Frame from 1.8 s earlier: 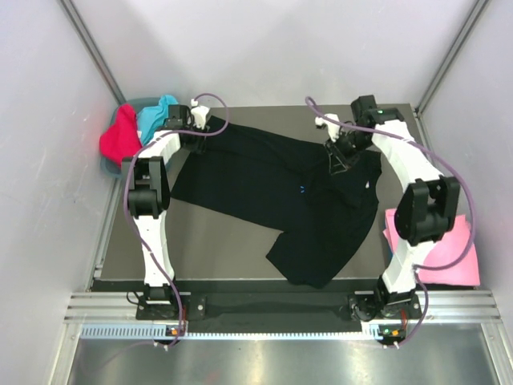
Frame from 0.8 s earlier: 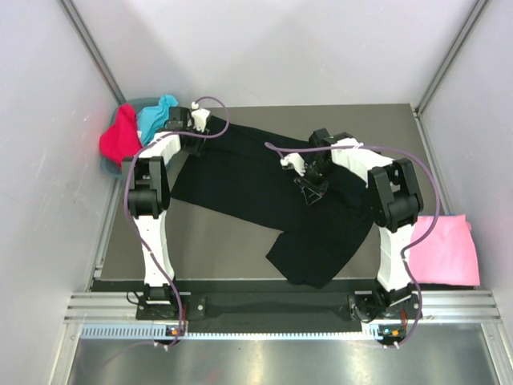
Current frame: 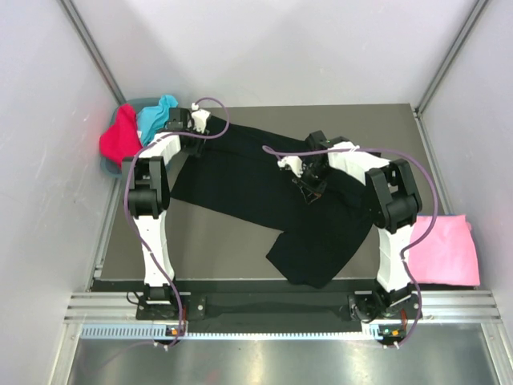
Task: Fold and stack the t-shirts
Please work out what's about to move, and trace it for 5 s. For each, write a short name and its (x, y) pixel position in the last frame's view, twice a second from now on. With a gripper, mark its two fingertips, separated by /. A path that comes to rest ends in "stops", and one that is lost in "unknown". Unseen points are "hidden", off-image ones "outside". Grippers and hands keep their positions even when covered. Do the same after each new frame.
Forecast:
black t-shirt: (289, 192) (289, 192) (289, 192) (289, 192) (289, 192) (290, 192) (294, 186) (302, 177) stops
robot's left gripper: (194, 150)/(203, 153) (190, 150)/(198, 153) (190, 149)/(199, 152) (186, 114)/(198, 118) (200, 132)/(212, 136) (201, 133)/(213, 138) (198, 133)/(210, 138) (195, 130)/(206, 135) (200, 135)/(210, 139) (207, 149)/(208, 150) (205, 149)/(208, 151)
robot's right gripper: (308, 202)/(308, 202) (302, 197)/(302, 197) (295, 189)/(296, 185) (339, 146)/(346, 141) (371, 155)/(379, 153) (375, 161)/(377, 160) (381, 143)/(381, 143) (384, 126)/(385, 126) (381, 126)/(396, 121) (379, 108)/(396, 102) (369, 121)/(385, 115)

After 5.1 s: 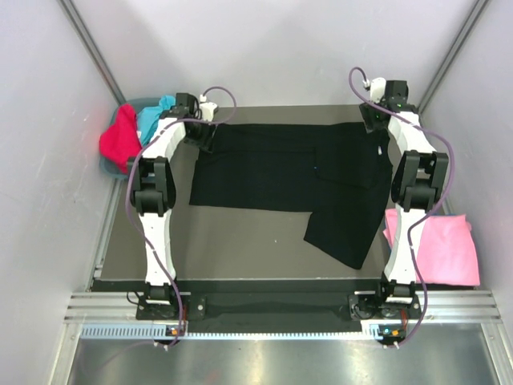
robot's left gripper: (201, 148)/(212, 151) (200, 122)/(209, 125) (205, 131)/(207, 131) (205, 127)/(205, 127) (204, 125)/(204, 125) (196, 118)/(205, 119) (192, 111)/(203, 114) (192, 145)/(202, 146) (191, 145)/(202, 146) (190, 144)/(200, 146) (192, 159)/(201, 161)
robot's right gripper: (368, 127)/(383, 121) (366, 129)/(381, 123) (361, 139)/(376, 133) (370, 136)/(384, 129) (373, 132)/(386, 124) (376, 126)/(392, 117) (370, 177)/(380, 161) (372, 266)/(366, 247) (369, 271)/(362, 255) (364, 269)/(359, 260) (360, 265)/(360, 265)

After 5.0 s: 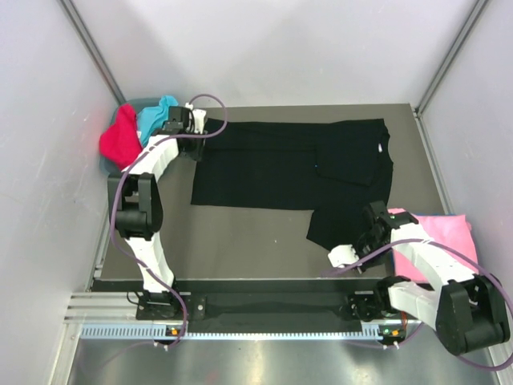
black t-shirt: (303, 175) (303, 175) (303, 175) (303, 175) (303, 175) (302, 174) (299, 169) (301, 162) (301, 154) (299, 149) (299, 147)
robot's left gripper: (192, 157)/(202, 159) (189, 178)/(197, 179) (189, 200)/(197, 201) (193, 202)/(198, 202) (192, 202)/(197, 203) (195, 202)/(195, 202) (196, 188)/(196, 188) (197, 167)/(197, 167) (201, 150)/(201, 150) stops
robot's right gripper: (360, 265)/(360, 265) (359, 253)/(359, 253) (359, 253)/(359, 252) (358, 250)/(358, 250) (358, 248)/(358, 248) (359, 243)/(359, 243) (367, 210)/(367, 210) (376, 174)/(376, 174) (378, 135)/(378, 135) (374, 105)/(374, 104) (370, 104)/(370, 104)

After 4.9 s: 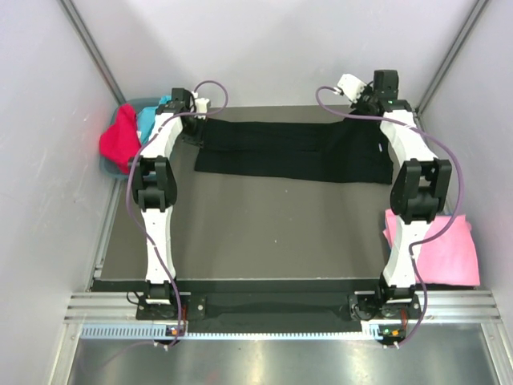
robot's left gripper: (202, 147)/(202, 147) (198, 146)/(200, 146) (204, 135)/(211, 137) (214, 152)/(221, 154) (211, 161)/(218, 163) stops
robot's right gripper: (370, 104)/(370, 104) (371, 100)/(372, 99) (367, 105)/(376, 94) (340, 123)/(347, 113) (318, 130)/(324, 121) (319, 127)/(324, 121) (322, 127)/(322, 127) (320, 123)/(320, 123) (321, 118)/(323, 116) (322, 121)/(326, 117) (325, 126)/(326, 125)

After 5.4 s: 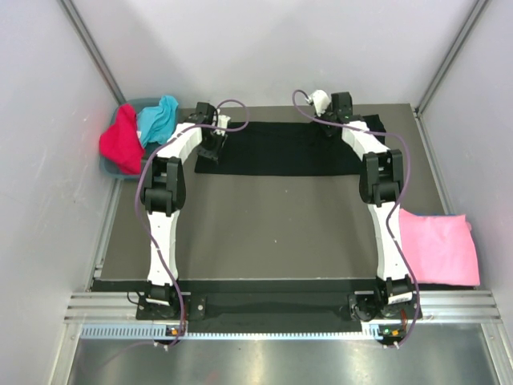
robot's right gripper: (325, 127)/(325, 127) (325, 117)/(325, 116) (322, 119)/(326, 116) (322, 128)/(325, 126) (323, 126)/(323, 126) (321, 126)/(321, 126) (319, 126)/(325, 121) (321, 125)/(324, 123) (322, 127)/(324, 126) (321, 127)/(321, 127) (312, 118)/(314, 117)

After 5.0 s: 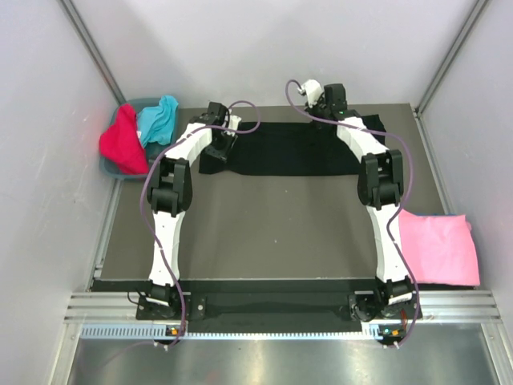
black t-shirt: (296, 147) (295, 147) (295, 147) (295, 147) (295, 147) (295, 147) (294, 147) (286, 159) (278, 170) stops
robot's left gripper: (220, 160)/(227, 163) (210, 159)/(217, 165) (204, 166)/(208, 174) (205, 176)/(206, 179) (202, 178)/(202, 178) (199, 172)/(201, 176) (201, 174)/(201, 174) (195, 209)/(195, 209) (198, 217)/(201, 222) (208, 211)/(212, 215) (212, 207)/(216, 211)
robot's right gripper: (313, 118)/(313, 118) (314, 115)/(335, 102) (316, 117)/(337, 104) (317, 122)/(337, 108) (315, 122)/(336, 109) (315, 122)/(336, 108) (315, 122)/(336, 108) (321, 120)/(343, 109) (309, 127)/(326, 116) (296, 141)/(311, 129) (296, 137)/(307, 128)

